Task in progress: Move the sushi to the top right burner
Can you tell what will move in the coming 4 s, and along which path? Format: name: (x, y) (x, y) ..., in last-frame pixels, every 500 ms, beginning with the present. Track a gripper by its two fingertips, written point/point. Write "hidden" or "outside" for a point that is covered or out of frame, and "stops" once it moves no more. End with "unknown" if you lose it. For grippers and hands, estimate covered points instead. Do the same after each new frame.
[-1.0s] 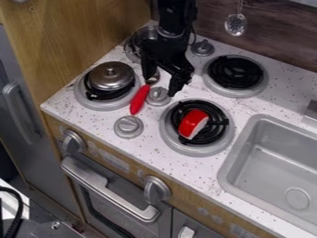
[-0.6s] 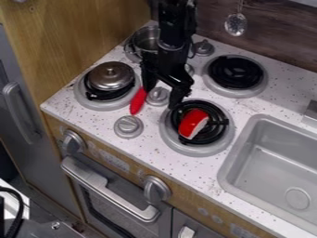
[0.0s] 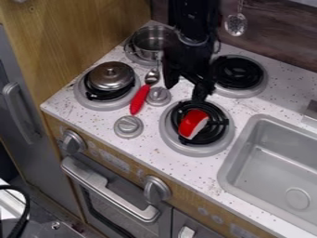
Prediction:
red and white sushi: (193, 124) (193, 124) (192, 123) (193, 122) (207, 105) (223, 86) (231, 74) (232, 69) (234, 70)
black robot gripper: (169, 87)/(196, 104) (177, 102)/(203, 118) (177, 120)/(200, 134) (178, 125)/(197, 139) (193, 107)/(210, 120) (209, 88)/(226, 99) (218, 76)/(237, 86) (219, 73)/(239, 82) (217, 76)/(241, 86)

